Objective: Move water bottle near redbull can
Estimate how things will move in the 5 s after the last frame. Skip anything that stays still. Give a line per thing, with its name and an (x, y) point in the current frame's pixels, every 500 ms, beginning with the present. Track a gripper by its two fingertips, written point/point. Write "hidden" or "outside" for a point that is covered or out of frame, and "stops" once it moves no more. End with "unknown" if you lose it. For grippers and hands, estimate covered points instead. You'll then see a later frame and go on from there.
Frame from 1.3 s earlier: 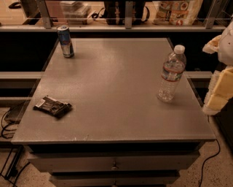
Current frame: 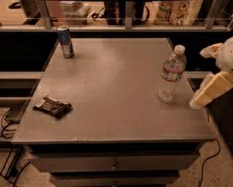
clear plastic water bottle: (172, 75) (172, 75) (172, 75) (164, 74) (153, 69) (133, 55) (125, 50) (120, 46) (111, 41) (102, 38) (96, 39)
robot gripper: (201, 53)/(192, 105) (192, 55)/(182, 102) (180, 59)/(170, 96) (167, 63)/(161, 84) (154, 61)/(150, 77) (135, 48)/(130, 64) (127, 43)/(122, 58) (121, 41)/(115, 55) (110, 36)/(105, 48) (102, 33)/(96, 44) (96, 34)/(90, 43)

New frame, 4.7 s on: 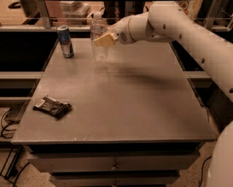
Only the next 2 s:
clear plastic water bottle: (100, 37) (94, 38) (87, 38) (83, 39) (79, 38)
robot gripper: (99, 33)/(93, 42) (93, 33)/(88, 43) (86, 33)/(81, 42) (81, 33)/(76, 42) (78, 33)/(73, 42)

